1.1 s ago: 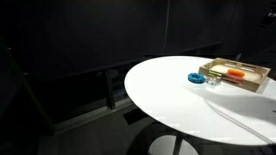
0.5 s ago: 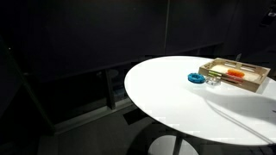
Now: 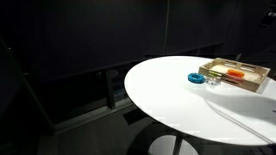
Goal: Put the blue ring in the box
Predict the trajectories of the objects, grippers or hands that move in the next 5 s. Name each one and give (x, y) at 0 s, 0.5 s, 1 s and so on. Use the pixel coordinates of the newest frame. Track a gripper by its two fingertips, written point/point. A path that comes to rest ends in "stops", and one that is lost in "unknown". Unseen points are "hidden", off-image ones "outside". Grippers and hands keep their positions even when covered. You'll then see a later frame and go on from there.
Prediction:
gripper: (262, 28)/(265, 26) (261, 29)/(263, 27) (245, 35)/(244, 34) (222, 49)/(217, 51) (212, 57)/(206, 60) (211, 60)/(206, 64) (207, 68)/(201, 73) (203, 73)/(198, 79) (201, 75)/(196, 81) (198, 75)/(192, 81) (197, 78)/(192, 82)

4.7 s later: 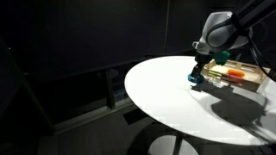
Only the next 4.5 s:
blue ring: (196, 78) (196, 78) (198, 75) (202, 67) (211, 62) (227, 64) (238, 66) (240, 71) (243, 76) (243, 76)
gripper: (197, 76)/(192, 81) (196, 79)/(193, 83) (194, 77)/(192, 79) (196, 68)/(194, 69) (208, 61)/(206, 62) (225, 61)/(222, 62) (238, 71)/(235, 73) (242, 74)/(237, 77) (247, 66)/(239, 70) (246, 55)/(239, 58)

